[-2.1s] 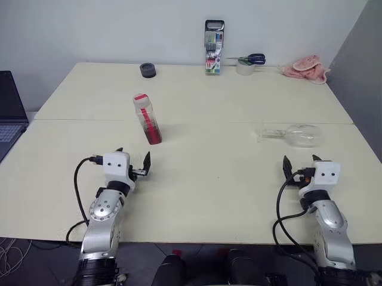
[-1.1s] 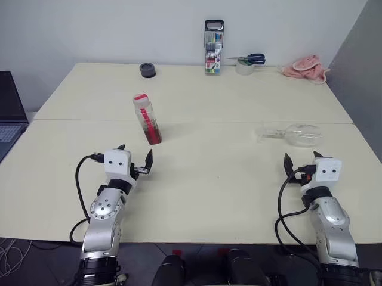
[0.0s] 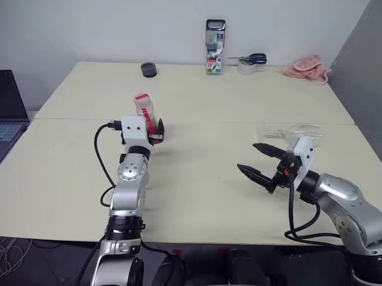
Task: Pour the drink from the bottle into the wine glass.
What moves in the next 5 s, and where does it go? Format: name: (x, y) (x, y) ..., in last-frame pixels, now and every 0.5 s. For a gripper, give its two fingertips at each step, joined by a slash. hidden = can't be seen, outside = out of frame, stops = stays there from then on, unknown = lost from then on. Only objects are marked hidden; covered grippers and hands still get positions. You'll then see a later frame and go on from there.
clear drink bottle with red stripe: (147, 120) (147, 120) (149, 120) (177, 129) (219, 146) (224, 151) (224, 153) (224, 153) (220, 148) (218, 145) (218, 146)
white bottle cap with red stripe: (141, 99) (141, 99) (144, 99) (175, 109) (222, 127) (227, 133) (228, 136) (228, 136) (224, 130) (221, 127) (221, 128)
left gripper: (134, 116)/(161, 119) (134, 105)/(162, 107) (136, 105)/(159, 106) (171, 114)/(186, 119) (223, 129)/(232, 144) (229, 135)/(236, 153) (232, 137)/(238, 156) (233, 138)/(238, 157) (227, 132)/(233, 151) (223, 129)/(230, 147) (223, 130)/(230, 148)
right gripper: (237, 164)/(252, 145) (237, 167)/(251, 146) (235, 165)/(249, 144) (234, 155)/(251, 134) (225, 141)/(247, 121) (212, 142)/(230, 122) (214, 144)/(223, 126) (214, 144)/(219, 127) (210, 136)/(224, 120) (206, 127)/(227, 115) (206, 127)/(227, 115)

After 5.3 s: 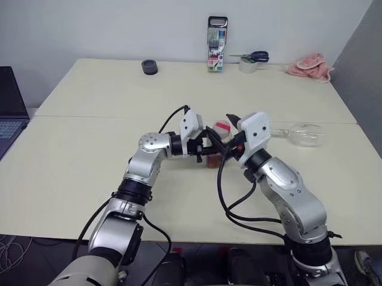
right gripper: (206, 126)/(226, 114) (208, 122)/(224, 113) (210, 137)/(218, 123) (212, 142)/(228, 122) (206, 131)/(228, 115) (205, 127)/(222, 116) (207, 128)/(220, 117) (204, 134)/(220, 114) (207, 136)/(225, 113) (215, 140)/(232, 118) (207, 134)/(226, 112)

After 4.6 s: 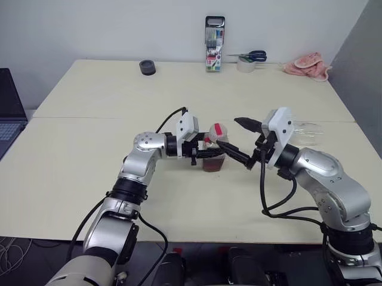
clear drink bottle with red stripe: (215, 149) (214, 146) (214, 147) (214, 148) (212, 148) (212, 148) (212, 148) (213, 148) (217, 149) (217, 149) (188, 137)
white bottle cap with red stripe: (218, 131) (216, 126) (217, 127) (217, 129) (215, 129) (215, 129) (215, 129) (215, 129) (219, 130) (219, 127) (238, 145)
left gripper: (221, 134)/(227, 151) (221, 131)/(226, 148) (221, 132)/(226, 149) (221, 132)/(226, 150) (220, 132)/(225, 150) (220, 132)/(225, 150) (220, 132)/(225, 150) (220, 132)/(226, 150) (223, 133)/(229, 151) (224, 133)/(230, 152) (190, 122)/(201, 136)
right gripper: (216, 141)/(234, 119) (204, 132)/(224, 110) (206, 131)/(226, 109) (211, 133)/(231, 111) (216, 135)/(235, 113) (217, 135)/(236, 113) (216, 139)/(234, 114) (214, 144)/(233, 117) (205, 141)/(221, 116) (207, 132)/(215, 119) (224, 148)/(236, 134)

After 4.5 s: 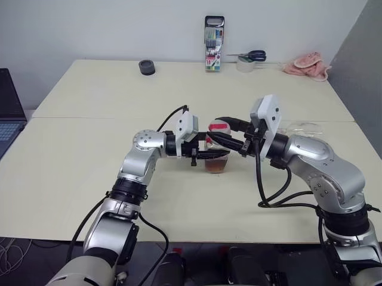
clear drink bottle with red stripe: (217, 149) (188, 137) (160, 125) (127, 116) (116, 120) (113, 120) (112, 120) (112, 120) (110, 122) stops
white bottle cap with red stripe: (219, 127) (238, 145) (257, 163) (267, 174) (272, 175) (272, 175) hidden hidden (269, 174) stops
clear wine glass: (291, 134) (290, 133) (288, 132) (287, 131) (293, 133) (293, 133) (292, 133) (291, 133) (289, 132) (287, 130) (279, 127)
left gripper: (224, 133)/(230, 152) (190, 122)/(201, 136) (155, 111)/(171, 119) (118, 102)/(136, 106) (103, 105)/(122, 107) (106, 113)/(133, 116) (109, 135)/(135, 139) (157, 144)/(174, 160) (193, 151)/(199, 178) (197, 153)/(200, 181) (193, 155)/(198, 180)
right gripper: (207, 132)/(215, 119) (224, 148)/(236, 134) (242, 164)/(257, 149) (224, 160)/(238, 138) (187, 154)/(200, 131) (184, 155)/(197, 130) (198, 174)/(211, 151) (233, 147)/(244, 145) (261, 127)/(268, 138) (275, 119)/(276, 132) (268, 121)/(271, 130)

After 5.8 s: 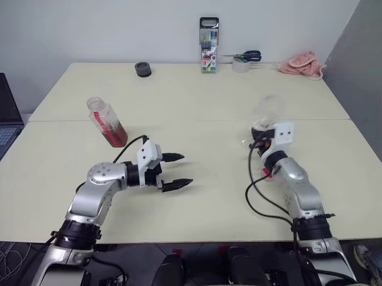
clear drink bottle with red stripe: (107, 123) (104, 124) (103, 125) (105, 124) (106, 123) (106, 123) (106, 123) (111, 122) (112, 122) (120, 119) (130, 115)
clear wine glass: (261, 121) (245, 121) (229, 121) (213, 122) (201, 123) (201, 123) (201, 123) (205, 123) (205, 123) (207, 122) (209, 122)
left gripper: (185, 157)/(193, 180) (171, 155)/(182, 177) (160, 149)/(174, 170) (151, 142)/(167, 163) (146, 135)/(162, 156) (142, 136)/(162, 154) (138, 138)/(162, 152) (107, 151)/(135, 154) (100, 142)/(127, 144) (108, 129)/(133, 132) (120, 117)/(141, 120)
right gripper: (252, 128)/(258, 127) (236, 130)/(242, 128) (220, 131)/(228, 127) (205, 134)/(217, 127) (190, 137)/(204, 120) (199, 158)/(212, 137) (208, 178)/(220, 154) (197, 184)/(206, 155) (192, 180)/(202, 152) (194, 172)/(205, 145) (197, 163)/(211, 137)

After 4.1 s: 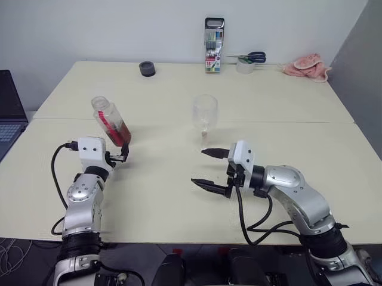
clear drink bottle with red stripe: (112, 122) (122, 118) (133, 114) (151, 99) (170, 84) (175, 77) (176, 74) (176, 69) (176, 65) (176, 60) (176, 59)
left gripper: (98, 139)/(126, 141) (111, 127)/(134, 129) (123, 114)/(143, 117) (146, 94)/(160, 101) (172, 74)/(173, 87) (180, 69)/(174, 83) (181, 64)/(174, 80) (180, 60)/(173, 76) (180, 56)/(173, 71) (180, 51)/(172, 66) (180, 49)/(171, 65)
right gripper: (191, 179)/(201, 151) (194, 170)/(206, 143) (197, 161)/(212, 135) (211, 149)/(228, 126) (225, 138)/(244, 118) (227, 141)/(247, 120) (226, 144)/(245, 124) (225, 145)/(244, 126) (224, 145)/(243, 125) stops

